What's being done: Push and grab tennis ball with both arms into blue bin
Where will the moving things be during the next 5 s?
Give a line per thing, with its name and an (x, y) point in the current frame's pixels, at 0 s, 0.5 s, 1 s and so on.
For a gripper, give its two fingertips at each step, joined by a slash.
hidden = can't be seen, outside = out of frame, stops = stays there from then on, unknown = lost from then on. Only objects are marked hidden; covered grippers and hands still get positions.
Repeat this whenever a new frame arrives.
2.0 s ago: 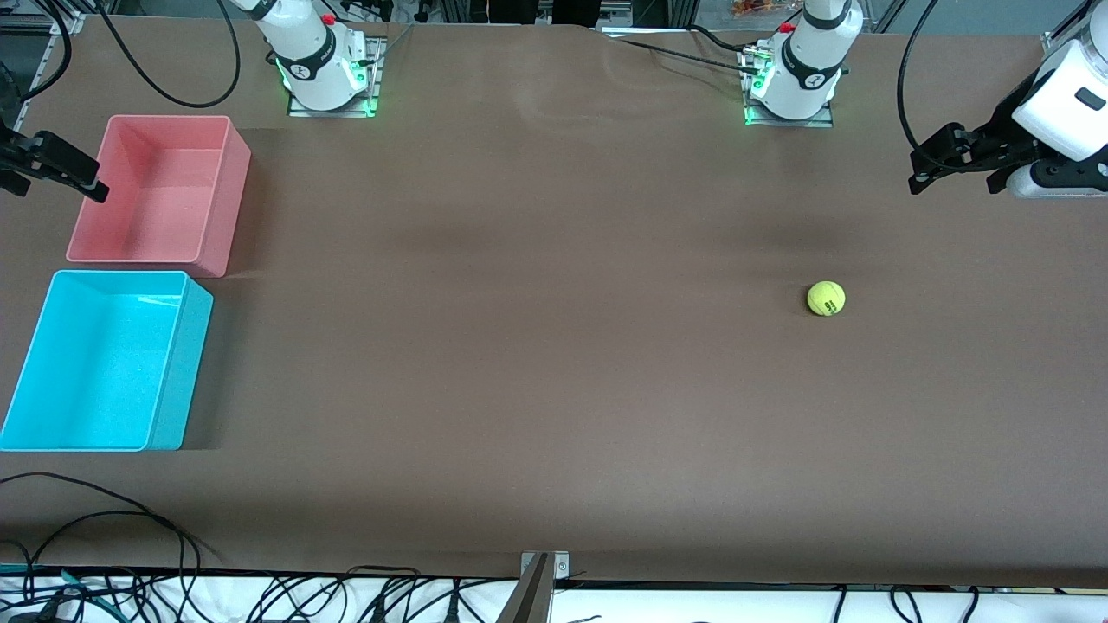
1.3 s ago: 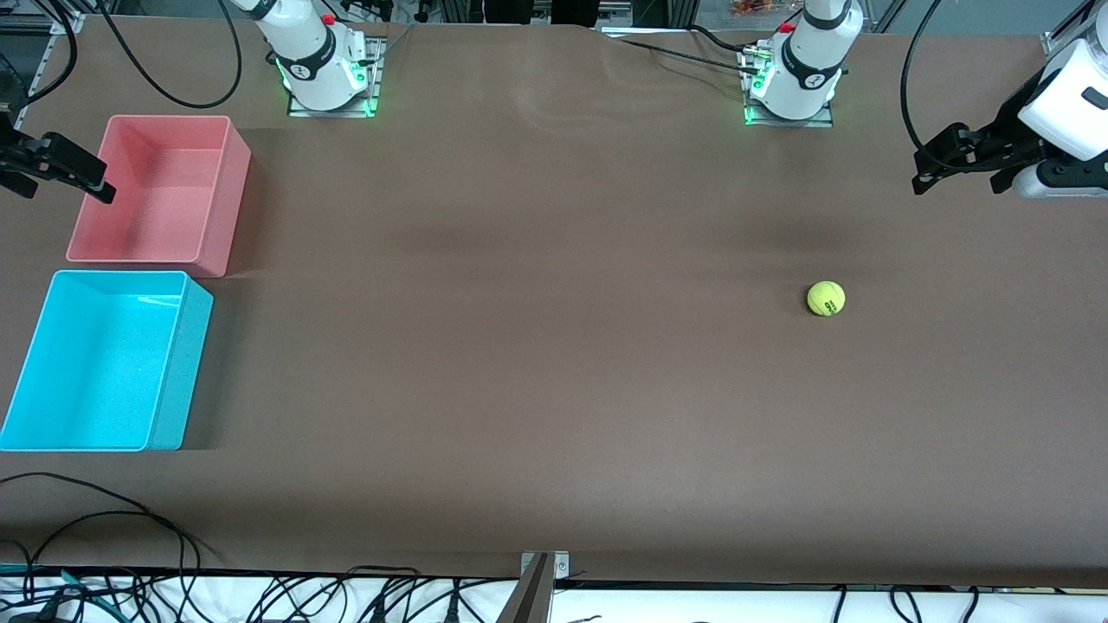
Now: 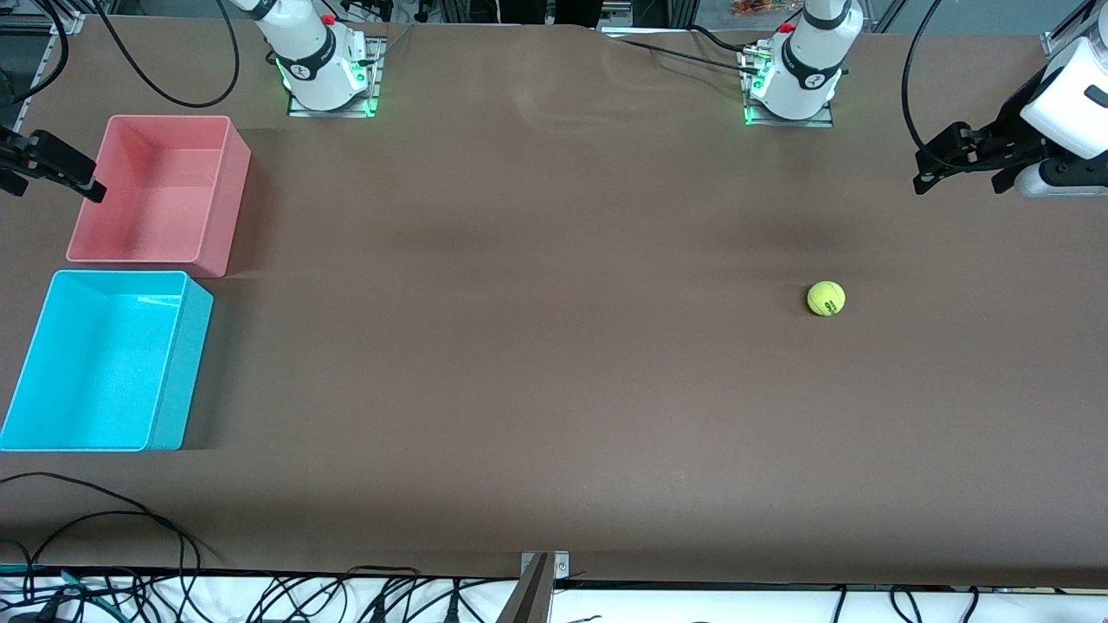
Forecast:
robot's left gripper: (920, 186)/(991, 185) (920, 186)/(991, 185) (920, 185)/(992, 185) (920, 185)/(992, 185) (920, 185)/(992, 185) (920, 185)/(992, 185) (920, 185)/(992, 185) (920, 185)/(992, 185) (925, 191)/(996, 189) (940, 212)/(1008, 206) (926, 234)/(986, 226)
robot's right gripper: (25, 189)/(98, 196) (23, 189)/(95, 196) outside/(51, 189) stops

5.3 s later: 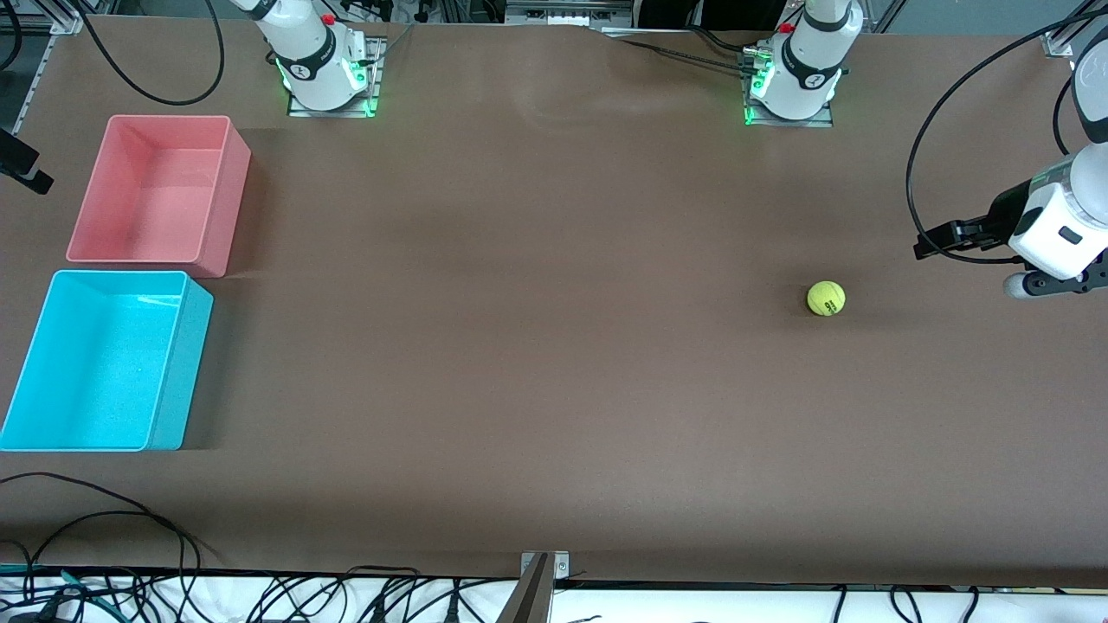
robot's left gripper: (919, 249)/(978, 241) (912, 271)/(966, 261) (893, 281)/(943, 272) (874, 286)/(921, 277) (860, 282)/(890, 277) (863, 278)/(866, 279) (865, 278)/(865, 278) (861, 280)/(861, 280) (873, 291)/(874, 292) (870, 294)/(870, 295) (859, 301)/(859, 302)

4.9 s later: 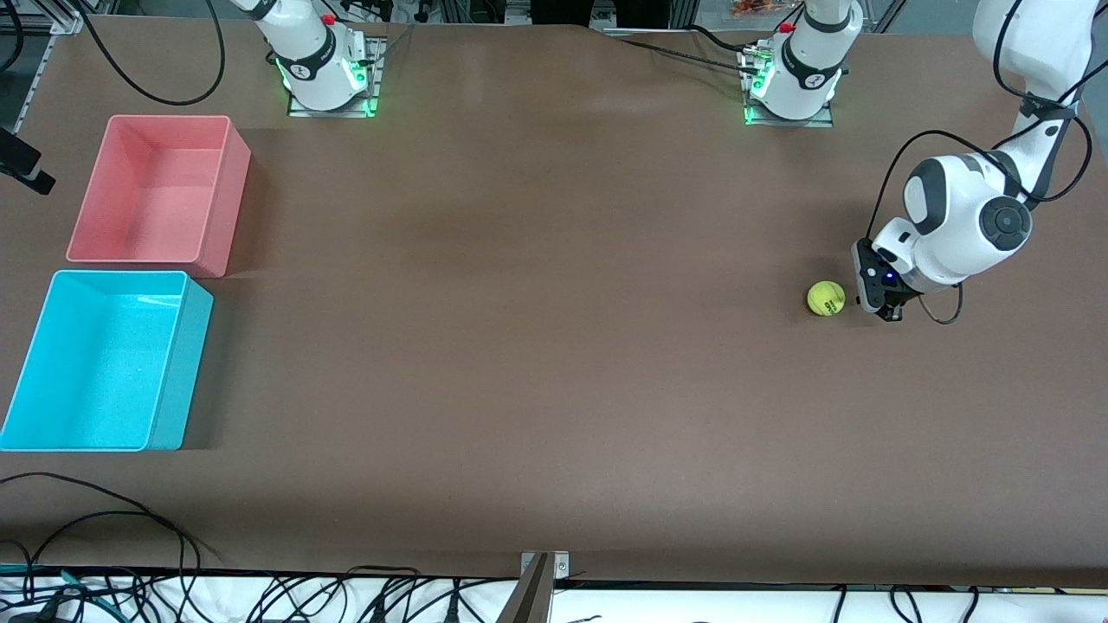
yellow tennis ball: (826, 298) (826, 298) (793, 301) (702, 312) (596, 324) (504, 337) (428, 348) (371, 357) (328, 363) (301, 369) (296, 370)
robot's left gripper: (863, 301)/(863, 301) (853, 302)/(853, 303) (823, 303)/(823, 303) (761, 309)/(762, 310) (768, 309)/(768, 310) (789, 294)/(794, 305) (825, 271)/(845, 311) (836, 270)/(861, 315) (887, 269)/(924, 315) (914, 263)/(966, 304) (938, 235)/(1002, 266)
robot's right gripper: outside/(47, 187) outside/(47, 187) outside/(47, 187) outside/(47, 187) outside/(59, 190) (45, 179)/(115, 183) (161, 221)/(223, 217) (249, 301)/(304, 292) (284, 352)/(333, 344) (280, 354)/(327, 345) (269, 363)/(316, 354)

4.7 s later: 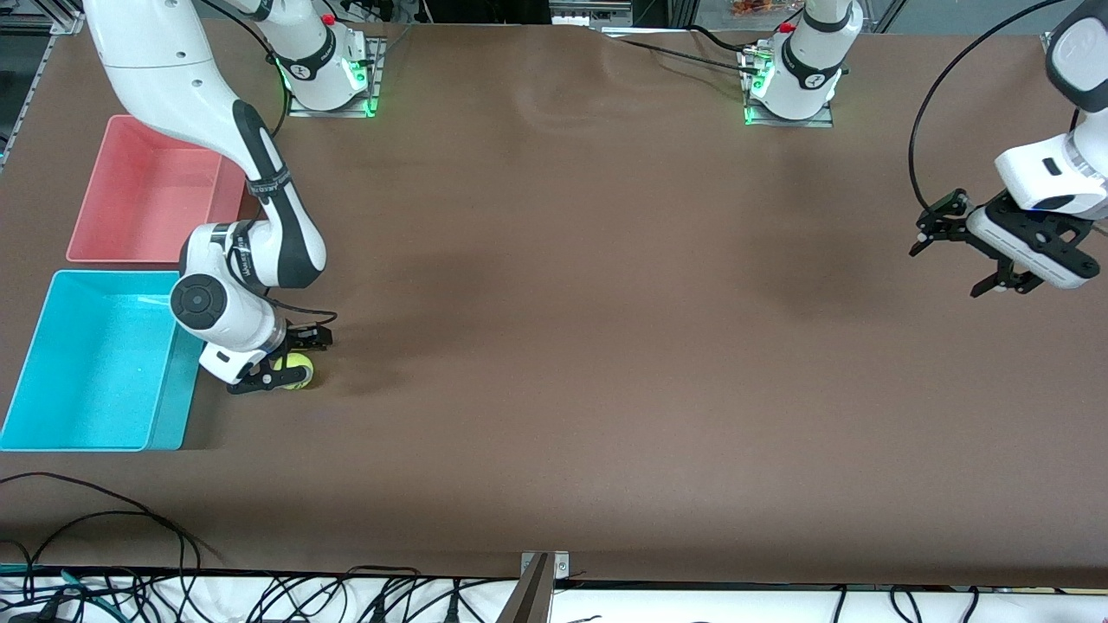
yellow tennis ball: (294, 370) (297, 370) (299, 370) (301, 370) (295, 370) (258, 365) (166, 328) (103, 299) (126, 300) (143, 304) (154, 308)
robot's left gripper: (916, 253)/(971, 291) (943, 222)/(1011, 251) (964, 189)/(1038, 209) (936, 180)/(1013, 187) stops
robot's right gripper: (273, 356)/(320, 347) (267, 371)/(314, 362) (275, 386)/(321, 378) (280, 386)/(321, 379) (284, 382)/(313, 377) (246, 376)/(278, 371) (148, 330)/(180, 325) (100, 306)/(128, 298) (131, 308)/(156, 301) (139, 309)/(169, 301) (127, 314)/(170, 303)

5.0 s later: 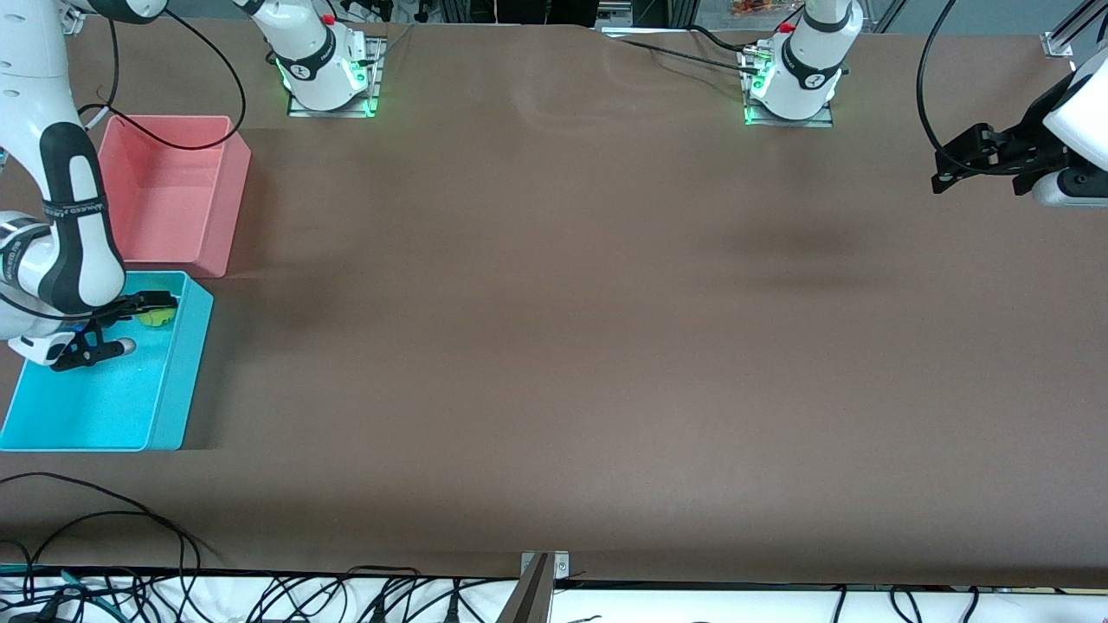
robot's right gripper: (128, 314)/(171, 302) (97, 309)/(146, 299) (43, 289)/(103, 284) (32, 261)/(98, 257) (78, 248)/(143, 250) (81, 223)/(146, 227) (79, 195)/(146, 199) (65, 180)/(134, 185) (63, 186)/(132, 190) (55, 188)/(125, 193) (59, 171)/(128, 177)

